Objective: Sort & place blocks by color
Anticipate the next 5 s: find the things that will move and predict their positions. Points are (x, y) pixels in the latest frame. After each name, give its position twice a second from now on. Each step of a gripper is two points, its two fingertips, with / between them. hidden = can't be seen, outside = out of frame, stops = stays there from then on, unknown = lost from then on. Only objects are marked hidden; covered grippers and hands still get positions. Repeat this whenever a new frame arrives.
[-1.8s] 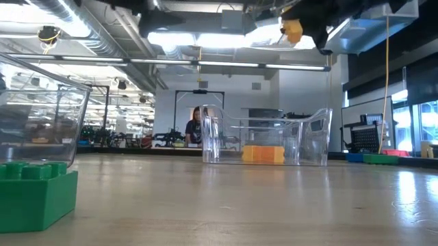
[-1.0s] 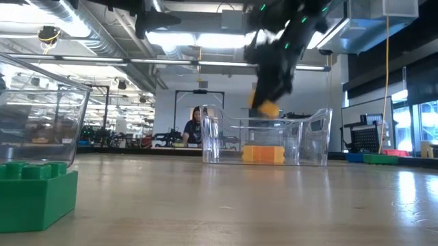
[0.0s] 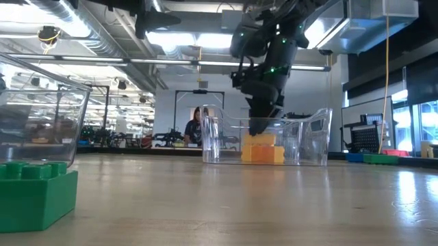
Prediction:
robot's right gripper: (252, 135)/(258, 134) (275, 96)/(280, 104) (280, 24)/(284, 51) (294, 61)/(311, 79) (333, 120)/(363, 126) (365, 143)/(398, 151) (364, 150)/(391, 162) (369, 156)/(396, 167) (374, 159)/(404, 168) (371, 165)/(405, 169) (357, 163)/(390, 165)

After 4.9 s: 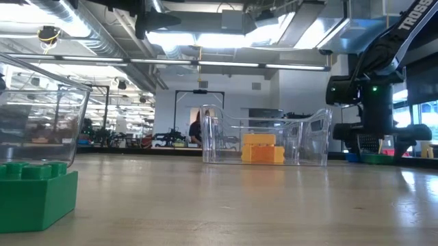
green block: (378, 159) (376, 159) (374, 159) (364, 147) (340, 118) (315, 89) (275, 11) (274, 9) (259, 70) (257, 131) hidden
robot's left gripper: (181, 20)/(185, 0) (181, 20)/outside (181, 20)/outside (181, 20)/outside (181, 21)/(185, 0) (183, 16)/outside outside stops
robot's right gripper: (359, 163)/(393, 165) (353, 162)/(386, 165) (350, 158)/(382, 163) (362, 159)/(395, 163) (367, 160)/(380, 161) (303, 88)/(312, 92) (269, 5)/(270, 16) (268, 3)/(269, 14) (246, 71)/(253, 76) (254, 136)/(264, 137) (256, 142)/(267, 143)

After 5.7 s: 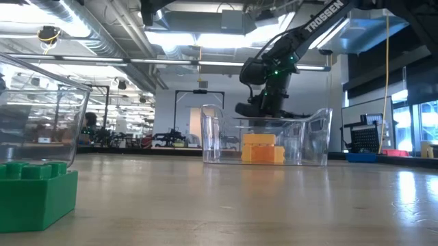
robot's left gripper: outside outside outside outside (185, 2)/outside (185, 1)/outside (185, 1)/outside (184, 2)/outside outside outside outside
robot's right gripper: (257, 143)/(267, 144) (257, 143)/(267, 143) (255, 143)/(273, 144) (255, 91)/(270, 96) (284, 43)/(292, 64) outside/(294, 26) outside/(294, 26) (298, 49)/(314, 68) (326, 121)/(353, 124) (343, 136)/(367, 141) (345, 154)/(368, 158)

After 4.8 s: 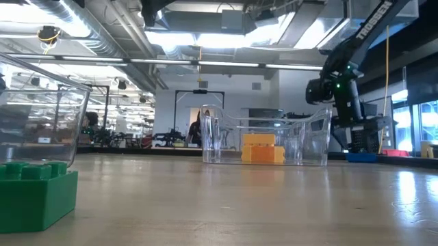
blue block: (361, 158) (361, 158) (361, 158) (360, 158) (357, 158) (354, 157) (361, 158) (378, 159) (380, 159) (380, 159) (377, 158)
robot's right gripper: (346, 149)/(368, 153) (349, 161)/(373, 162) (350, 160)/(376, 161) (346, 161)/(374, 160) (337, 161)/(365, 160) (335, 160)/(361, 163) (345, 158)/(368, 162) (370, 156)/(399, 152) (353, 163)/(380, 153) (351, 165)/(372, 157) (350, 165)/(365, 160)

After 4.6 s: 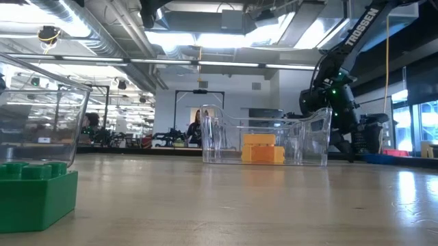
blue block: (380, 159) (376, 158) (374, 157) (374, 157) (374, 157) (374, 157) (373, 158) (371, 159) (363, 160) stops
clear plastic bin: (266, 138) (266, 138) (266, 138) (266, 138) (266, 138) (266, 138) (266, 138) (266, 138) (266, 138) (256, 138) (256, 138)
robot's right gripper: (351, 166)/(372, 157) (351, 164)/(364, 160) (351, 133)/(362, 131) (365, 134)/(377, 131) (351, 138)/(364, 136) (369, 151)/(382, 148) (365, 158)/(378, 156) (361, 159)/(374, 157) (360, 161)/(371, 158) (363, 147)/(373, 145) (374, 138)/(385, 136)

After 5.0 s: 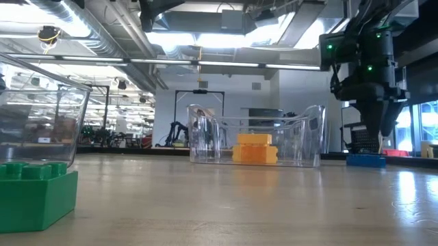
robot's right gripper: (374, 138)/(385, 136) (363, 138)/(373, 137) (352, 146)/(363, 148) (361, 156)/(376, 156) (366, 166)/(383, 166) (372, 168)/(382, 167) stops

